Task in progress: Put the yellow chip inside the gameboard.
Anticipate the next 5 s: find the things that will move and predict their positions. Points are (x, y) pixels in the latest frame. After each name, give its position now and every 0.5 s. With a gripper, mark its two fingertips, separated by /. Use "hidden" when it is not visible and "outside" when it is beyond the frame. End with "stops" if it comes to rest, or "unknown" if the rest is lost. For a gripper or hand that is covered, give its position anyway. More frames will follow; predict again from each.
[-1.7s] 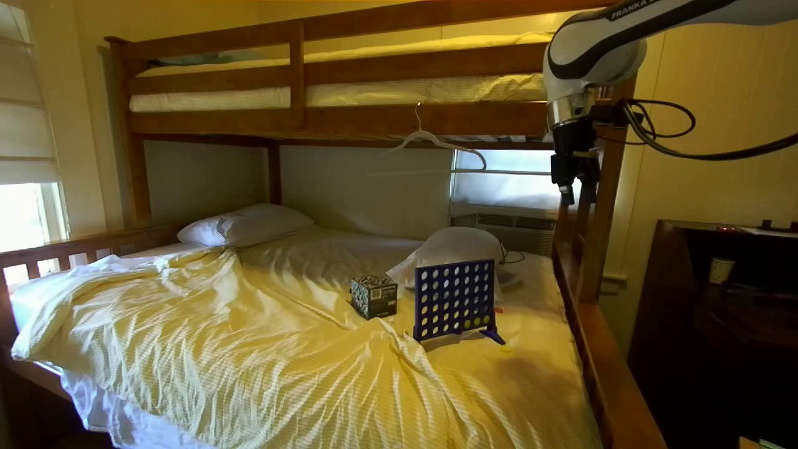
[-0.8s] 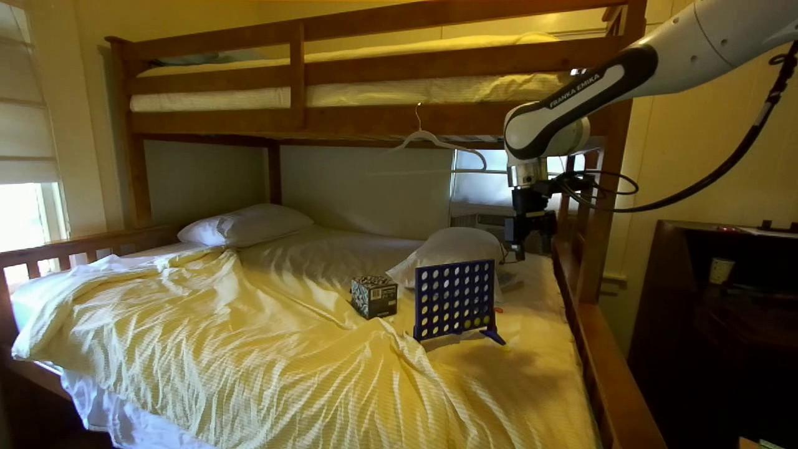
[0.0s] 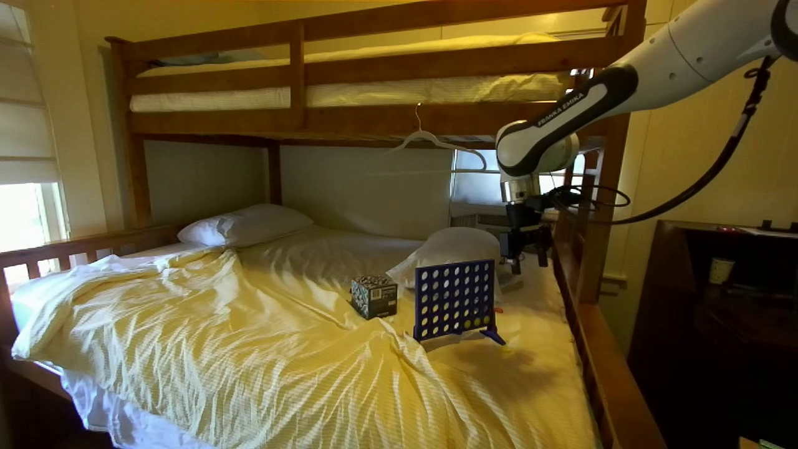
gripper: (543, 267)/(518, 274) (523, 293)/(499, 302) (519, 317)/(497, 328) (520, 330)/(498, 343) (520, 331)/(498, 343) (517, 334)/(495, 347) (515, 337)/(494, 351) stops

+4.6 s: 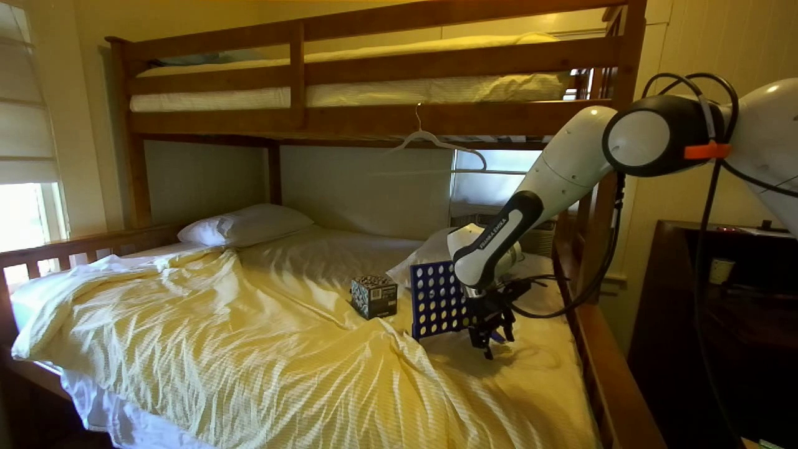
gripper: (511, 340)/(491, 357) (514, 338)/(495, 356) (519, 338)/(500, 357) (512, 340)/(499, 355) (505, 344)/(497, 353) (509, 338)/(495, 354) (506, 346)/(500, 353) (509, 348)/(504, 355) (514, 341)/(500, 358) (511, 346)/(494, 365) (507, 358)/(498, 368)

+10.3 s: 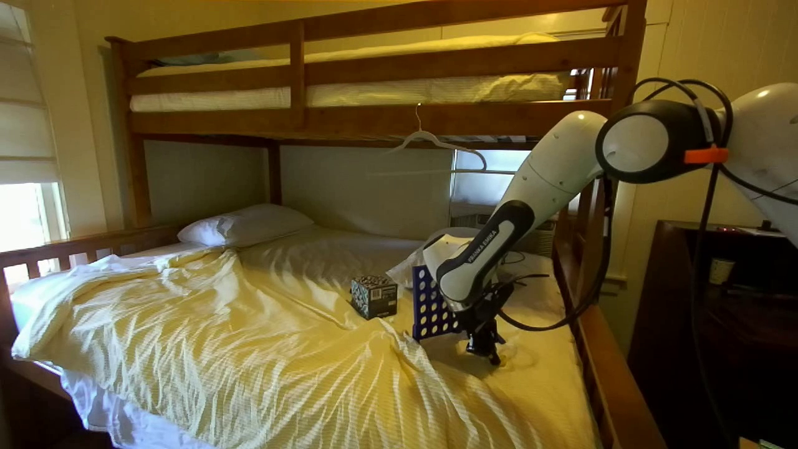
yellow chip: (500, 364) (492, 354) (486, 350) (485, 342) (489, 329) (473, 300) (456, 276) (445, 268) (445, 266) (448, 258) (459, 256)
gripper: (497, 362)/(497, 362) (490, 351)/(490, 351) (485, 347)/(485, 347) (485, 339)/(485, 339) (483, 327)/(483, 327) (465, 300)/(464, 300) (446, 271)/(446, 271) (438, 264)/(438, 264) (439, 262)/(439, 262) (440, 253)/(440, 253) (452, 253)/(451, 253)

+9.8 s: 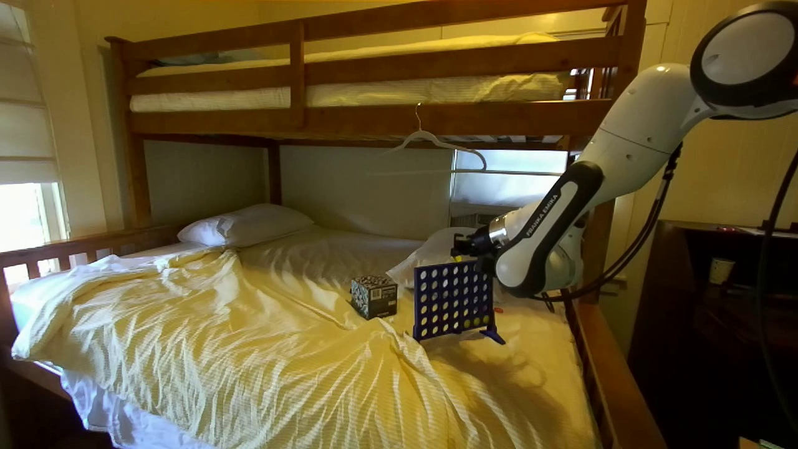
yellow chip: (460, 258) (459, 259) (458, 260) (458, 261) (457, 261) (456, 263) (455, 264) (456, 314) (456, 326) stops
gripper: (452, 253)/(451, 253) (452, 253)/(452, 253) (450, 255)/(450, 255) (450, 257)/(450, 257) (449, 257)/(449, 257) (449, 258)/(449, 258) (448, 259)/(448, 259) (452, 261)/(440, 260) (457, 261)/(433, 260) stops

